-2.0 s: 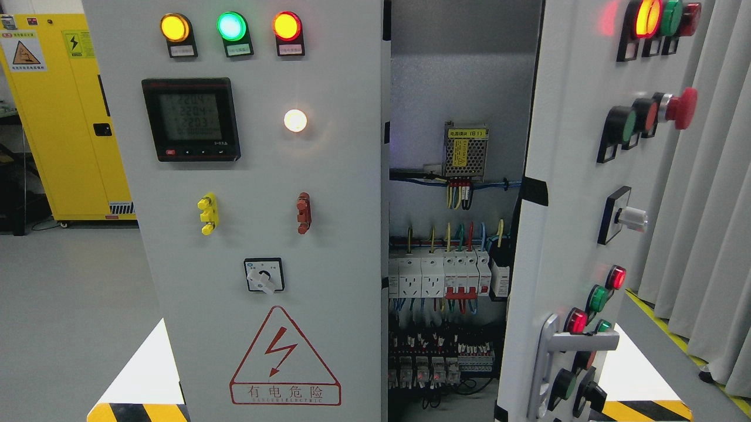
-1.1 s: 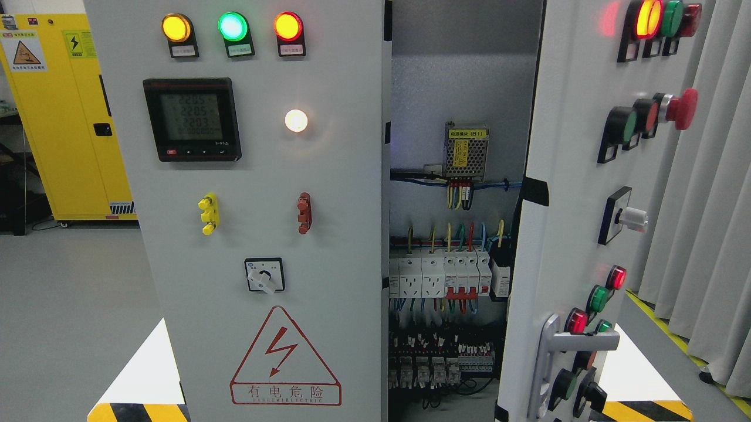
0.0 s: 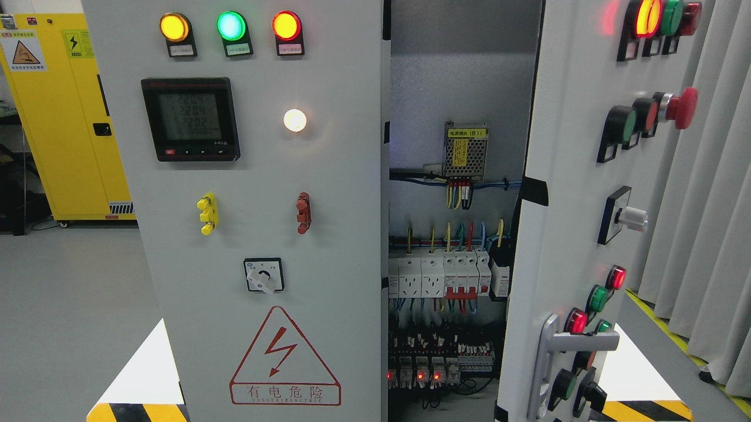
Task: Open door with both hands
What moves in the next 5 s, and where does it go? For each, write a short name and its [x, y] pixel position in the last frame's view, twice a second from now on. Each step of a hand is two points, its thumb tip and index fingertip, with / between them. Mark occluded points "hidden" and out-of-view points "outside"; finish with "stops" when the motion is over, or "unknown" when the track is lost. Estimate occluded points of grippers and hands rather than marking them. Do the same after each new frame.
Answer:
grey cabinet door with push buttons and handle: [593, 205] [593, 205] [593, 205] [593, 205] [593, 205] [593, 205] [593, 205] [593, 205] [609, 207] [627, 209] [656, 213]
left robot hand: outside outside outside outside [278, 360]/[360, 293] [328, 279]/[415, 235] [377, 221]/[464, 198] [442, 185]/[523, 174] [493, 194]/[564, 184] [543, 203]/[606, 193] [590, 208]/[658, 200]

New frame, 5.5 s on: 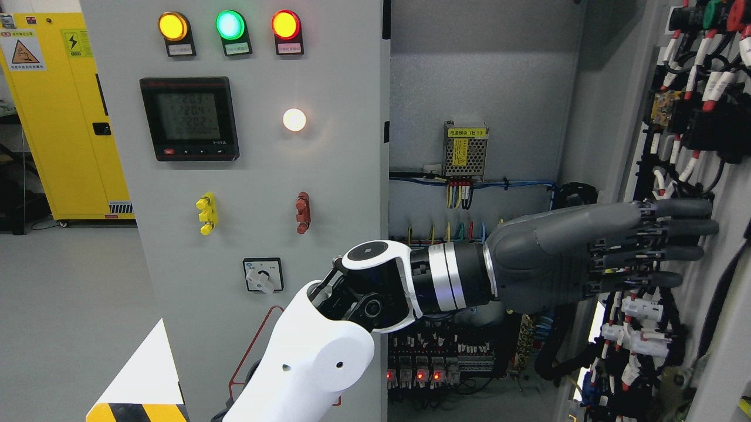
grey cabinet door with push buttons and handle: [685, 217] [699, 217] [706, 217] [711, 217] stops
left robot hand: [638, 215]/[711, 207] [682, 198]/[740, 193] [716, 199]/[746, 194] [737, 199]/[748, 194] [700, 198]/[733, 194] [663, 197]/[717, 193] [563, 244]/[610, 236] [481, 379]/[514, 355] outside outside outside

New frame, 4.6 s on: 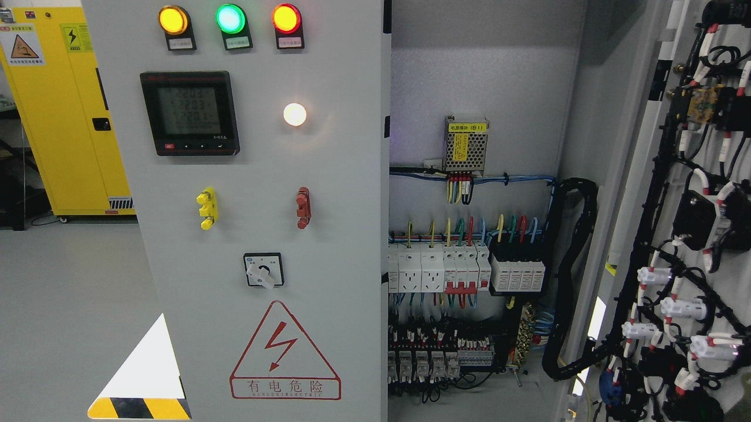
right robot hand: outside outside outside outside outside outside outside [393, 376]/[413, 306] [389, 307]/[412, 246] [385, 264]/[408, 211] [383, 235]/[402, 192]

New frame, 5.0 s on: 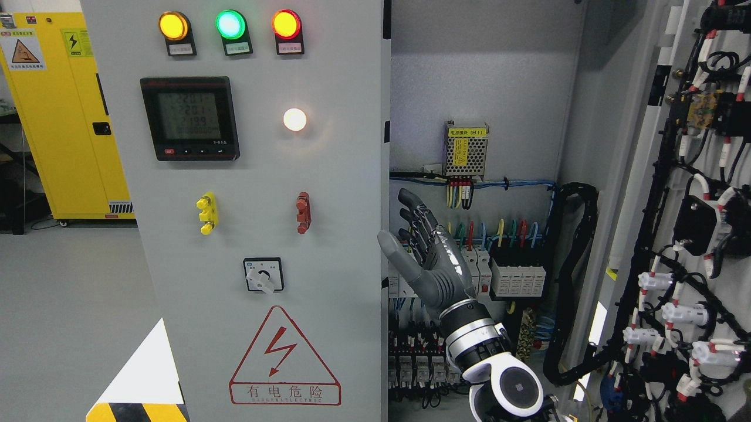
grey cabinet door with meter and warning sign: [253, 206] [253, 206] [253, 206] [253, 206] [253, 206] [252, 206] [247, 208] [201, 213] [107, 219] [55, 223] [51, 223]
right robot hand: [383, 234]/[401, 191] [389, 229]/[403, 192] [392, 228]/[399, 192] [389, 230]/[388, 192] [386, 234]/[378, 197] [385, 236]/[373, 199] [386, 237]/[369, 200] [389, 240]/[362, 201] [387, 258]/[346, 216] [342, 322]/[301, 274] [260, 401]/[223, 365]

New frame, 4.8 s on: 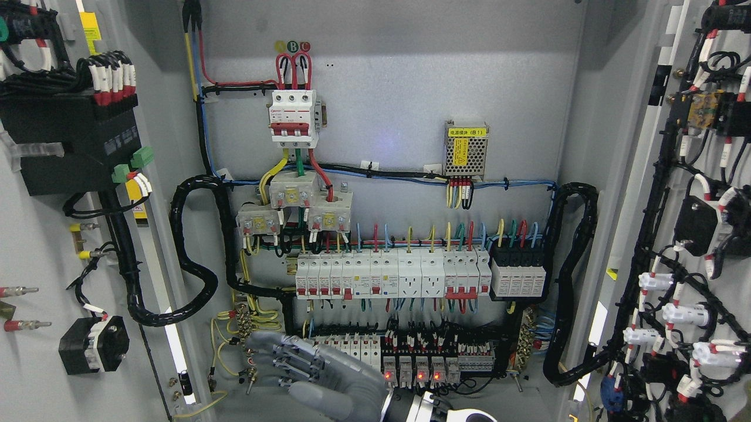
right robot hand: [291, 389]/[255, 336] [208, 421]/[169, 414] outside outside outside outside outside outside outside outside outside

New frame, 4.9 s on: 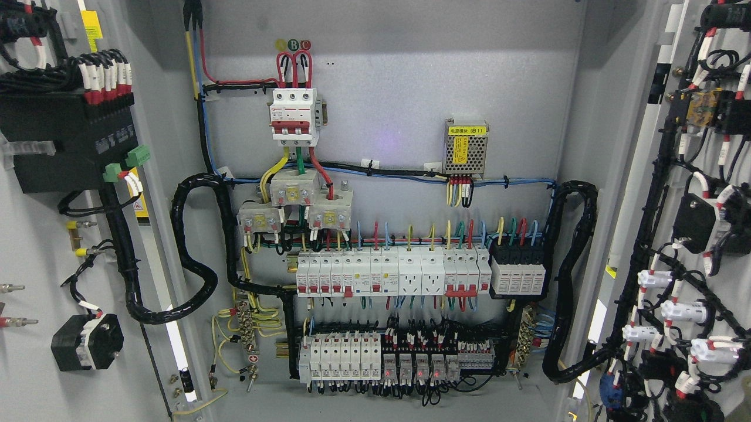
grey cabinet door with push buttons and handle: [712, 215] [712, 212] [712, 212] [716, 212] [724, 212] [732, 212] [738, 212] stops
grey cabinet door with meter and warning sign: [43, 220] [43, 218] [43, 218] [43, 218] [43, 218] [36, 218] [26, 217] [18, 216] [12, 214] [9, 213] [6, 211]

